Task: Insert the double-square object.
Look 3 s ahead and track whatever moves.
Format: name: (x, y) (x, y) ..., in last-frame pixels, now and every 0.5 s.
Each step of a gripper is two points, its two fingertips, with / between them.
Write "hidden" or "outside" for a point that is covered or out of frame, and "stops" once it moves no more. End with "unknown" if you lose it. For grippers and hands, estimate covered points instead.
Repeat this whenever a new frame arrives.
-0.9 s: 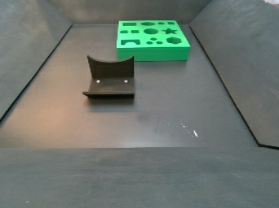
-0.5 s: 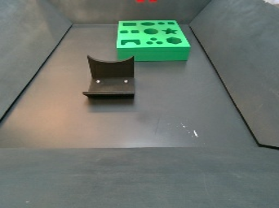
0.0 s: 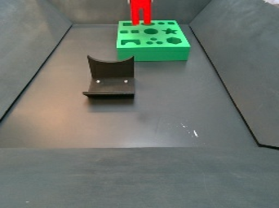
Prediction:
red double-square peg: (141, 7) (139, 14) (137, 14) (131, 15) (127, 17) (129, 23) (130, 30)
robot gripper: (129, 4)/(152, 3) (127, 13)/(150, 12) (126, 14)/(148, 12) (119, 14)/(142, 13) (116, 16)/(139, 16) (118, 22)/(140, 21) (119, 29)/(140, 28)

